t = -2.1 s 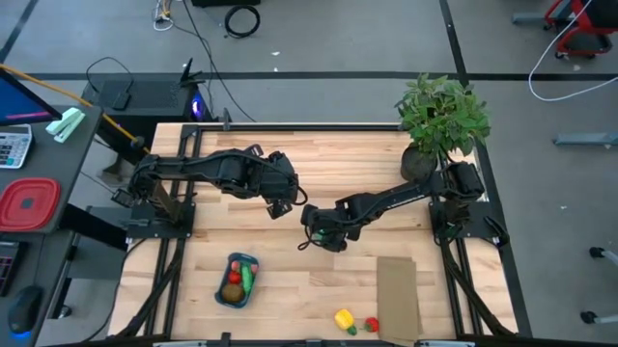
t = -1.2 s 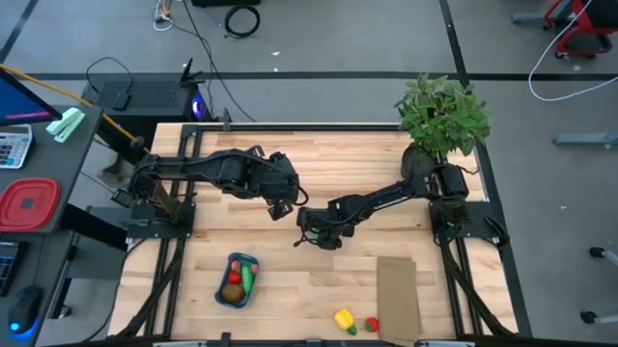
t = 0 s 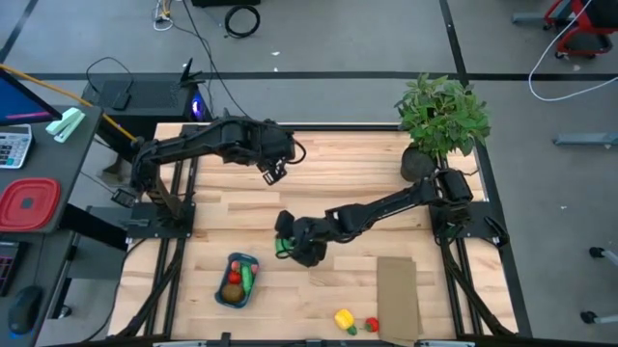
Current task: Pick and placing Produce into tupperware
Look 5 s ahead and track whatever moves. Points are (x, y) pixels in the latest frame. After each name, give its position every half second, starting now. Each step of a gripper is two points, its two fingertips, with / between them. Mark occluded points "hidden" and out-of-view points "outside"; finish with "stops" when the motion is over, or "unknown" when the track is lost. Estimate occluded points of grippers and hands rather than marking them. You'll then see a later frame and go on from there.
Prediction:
green toy vegetable: (284, 247) (271, 267) (253, 273) (242, 274) (246, 277) (246, 276) (247, 274) (248, 272) (248, 272) (248, 272) hidden
robot's left gripper: (263, 145)/(270, 155) (263, 145)/(270, 156) (263, 145)/(270, 156) (263, 145)/(270, 156) (263, 146)/(270, 156) (263, 146)/(270, 156) (264, 153)/(271, 162) (270, 171)/(277, 181) (293, 232)/(294, 245) (286, 264)/(286, 279) (284, 267)/(284, 282)
robot's right gripper: (287, 244)/(277, 237) (272, 272)/(263, 260) (250, 277)/(244, 262) (240, 287)/(233, 273) (246, 287)/(238, 272) (246, 287)/(237, 267) (306, 273)/(300, 255) (367, 258)/(366, 238) (378, 279)/(380, 260) (376, 325)/(373, 305) (378, 333)/(372, 313)

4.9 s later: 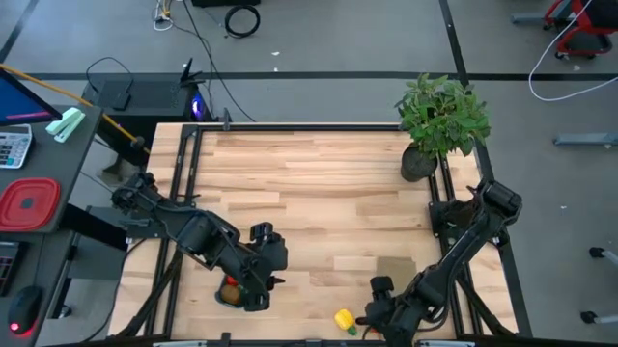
red toy strawberry: (372, 325) hidden hidden hidden hidden hidden hidden hidden (327, 307) (293, 286) (248, 285)
robot's left gripper: (284, 267)/(284, 282) (284, 267)/(284, 282) (284, 266)/(284, 282) (284, 267)/(284, 282) (284, 267)/(284, 282) (284, 267)/(284, 282) (285, 266)/(284, 281) (285, 266)/(284, 281) (285, 265)/(284, 280) (268, 207)/(274, 219) (252, 203)/(258, 216)
robot's right gripper: (377, 332)/(372, 312) (378, 333)/(373, 313) (378, 335)/(372, 315) (376, 334)/(370, 315) (375, 334)/(369, 314) (376, 335)/(370, 316) (374, 335)/(368, 315) (372, 331)/(368, 317) (342, 320)/(339, 306) (290, 291)/(288, 277) (243, 300)/(241, 285)

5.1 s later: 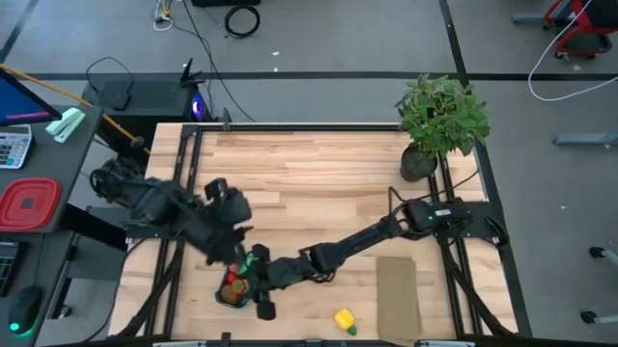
robot's left gripper: (250, 212)/(254, 226) (247, 222)/(250, 236) (247, 222)/(250, 236) (247, 223)/(252, 236) (266, 253)/(268, 267) (312, 290)/(308, 303) (328, 296)/(321, 306) (342, 302)/(333, 313) (356, 307)/(349, 320) (351, 318)/(339, 331) (350, 309)/(337, 324)
robot's right gripper: (237, 299)/(236, 283) (234, 304)/(234, 289) (236, 308)/(235, 290) (247, 330)/(244, 311) (330, 341)/(328, 321) (353, 332)/(355, 310) (356, 317)/(359, 296) stops

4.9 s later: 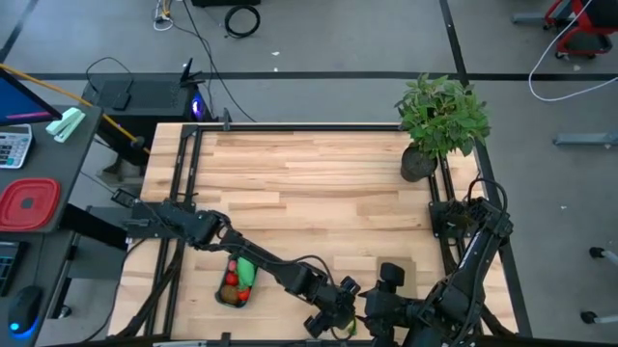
yellow toy pineapple: (346, 321) (347, 321) (348, 322) (347, 321) (346, 319) (345, 318) hidden hidden (231, 284) stops
robot's left gripper: (353, 311)/(340, 325) (349, 310)/(336, 324) (353, 312)/(340, 326) (353, 314)/(340, 328) (351, 316)/(342, 327) (340, 304)/(333, 315) (277, 266)/(273, 280) (231, 241)/(232, 256) (225, 267)/(227, 281) (231, 277)/(233, 295) (228, 286)/(231, 303)

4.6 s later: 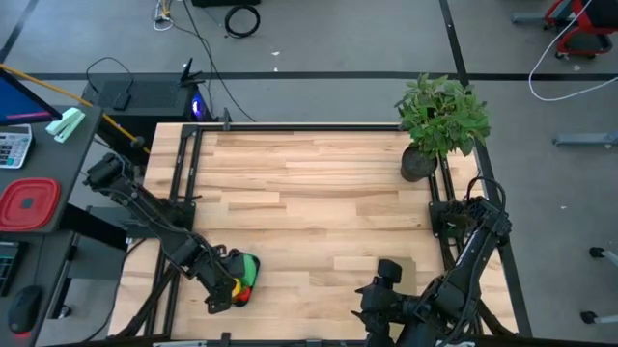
robot's left gripper: (230, 280)/(231, 298) (229, 286)/(232, 302) (247, 266)/(249, 279) (249, 263)/(252, 274) (262, 254)/(261, 263) (202, 215)/(199, 223) (221, 207)/(220, 215) (222, 231)/(216, 239) (248, 219)/(244, 227) (238, 209)/(233, 217) (253, 226)/(249, 232)
robot's right gripper: (353, 312)/(356, 292) (351, 310)/(355, 290) (351, 310)/(355, 290) (350, 308)/(354, 288) (357, 297)/(359, 276) (425, 254)/(421, 231) (429, 281)/(413, 263) (414, 256)/(400, 240) (395, 241)/(383, 226) (397, 229)/(385, 214) (384, 223)/(376, 209)

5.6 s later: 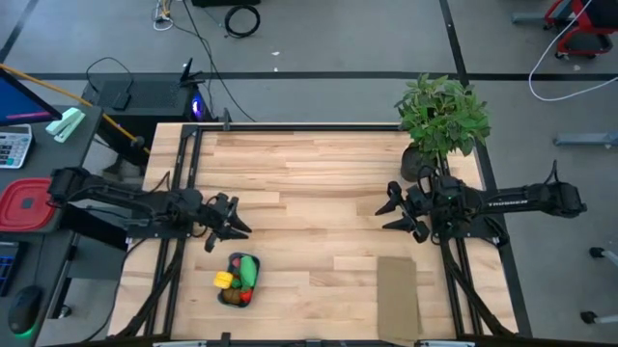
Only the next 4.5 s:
robot's left gripper: (251, 231)/(249, 237) (250, 233)/(248, 239) (250, 233)/(247, 239) (241, 230)/(236, 236) (226, 222)/(221, 229) stops
robot's right gripper: (383, 227)/(375, 214) (375, 221)/(372, 209) (375, 221)/(372, 210) (387, 213)/(382, 201) (397, 209)/(391, 196) stops

